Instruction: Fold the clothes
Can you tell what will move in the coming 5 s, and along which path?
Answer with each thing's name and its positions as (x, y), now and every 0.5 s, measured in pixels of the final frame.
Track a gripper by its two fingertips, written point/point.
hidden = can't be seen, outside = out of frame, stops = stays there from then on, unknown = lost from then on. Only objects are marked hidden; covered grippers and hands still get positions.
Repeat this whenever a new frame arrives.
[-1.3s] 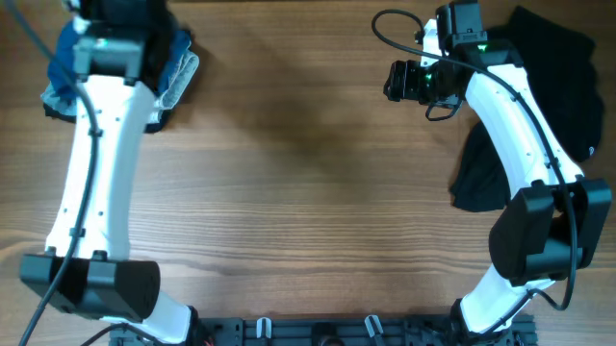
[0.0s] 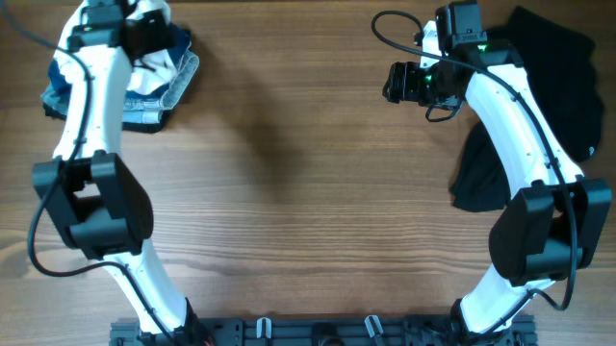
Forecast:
robot's left gripper: (133, 37)/(172, 28) (122, 2)/outside (85, 33)/(130, 19) (100, 59)/(142, 45) outside outside stops
robot's right gripper: (385, 91)/(421, 96) (384, 91)/(420, 97) (384, 92)/(420, 97) (382, 91)/(421, 97) (405, 30)/(459, 23) (450, 54)/(517, 45) (440, 56)/(509, 34) (405, 179)/(454, 158) (412, 186)/(462, 173) stops

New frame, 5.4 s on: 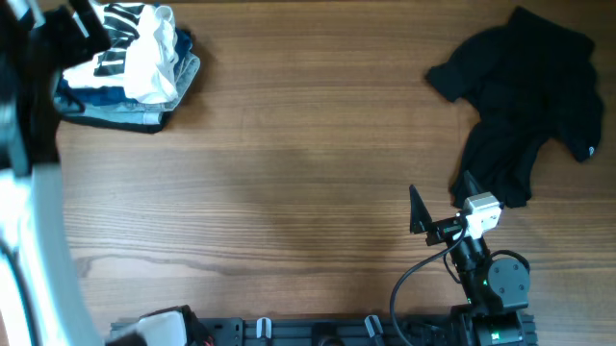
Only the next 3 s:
robot's left gripper: (10, 25)/(83, 4) (99, 142)/(146, 118) (134, 182)/(177, 169) (144, 191)/(185, 177) stops

